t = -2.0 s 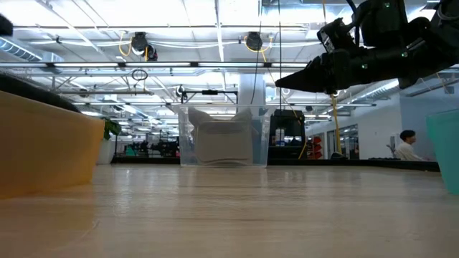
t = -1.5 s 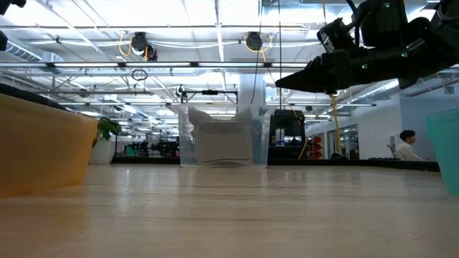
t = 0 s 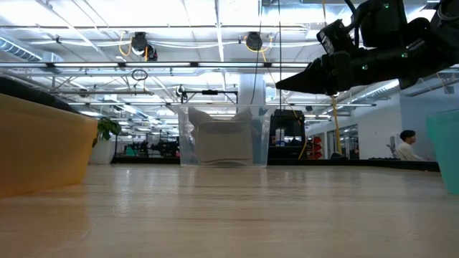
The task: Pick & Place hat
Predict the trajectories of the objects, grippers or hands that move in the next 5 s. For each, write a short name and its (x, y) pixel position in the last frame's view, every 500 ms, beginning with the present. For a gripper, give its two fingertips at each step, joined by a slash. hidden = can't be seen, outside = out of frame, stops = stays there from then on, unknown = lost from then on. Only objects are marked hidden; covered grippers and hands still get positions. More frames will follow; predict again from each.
black hat: (29, 104) (33, 100) (39, 97) (41, 98) (41, 98) (41, 98) (40, 99) (34, 103) (26, 105) stops
robot's left gripper: outside outside outside outside outside (91, 31)/(91, 31) (86, 105)/(85, 105) (65, 126)/(64, 125) (53, 101)/(52, 101) (114, 61)/(114, 61) (88, 139)/(87, 139)
robot's right gripper: (277, 85)/(277, 85) (277, 85)/(277, 85) (278, 86)/(277, 86) (277, 85)/(277, 85) (276, 69)/(275, 70) (276, 73)/(276, 73) (277, 77)/(276, 78) stops

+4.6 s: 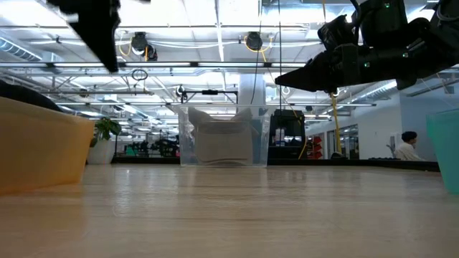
orange plastic bin: (39, 146) (39, 146) (20, 145) (17, 145) (13, 144) stops
black hat: (24, 105) (24, 105) (9, 106) hidden hidden hidden hidden hidden hidden hidden hidden
robot's left gripper: (115, 71)/(115, 71) (72, 150)/(72, 150) outside outside outside (178, 92)/(178, 92) (217, 80)/(217, 80) (163, 53)/(163, 52) (127, 48)/(127, 48) (102, 17)/(102, 16) (113, 57)/(111, 56)
robot's right gripper: (277, 80)/(277, 81) (277, 80)/(277, 80) (278, 84)/(277, 85) (278, 84)/(277, 85) (278, 84)/(277, 85) (279, 76)/(278, 76) (283, 66)/(283, 67) (309, 50)/(308, 52) (339, 66)/(338, 68) (346, 82)/(345, 84) (347, 83)/(346, 85)

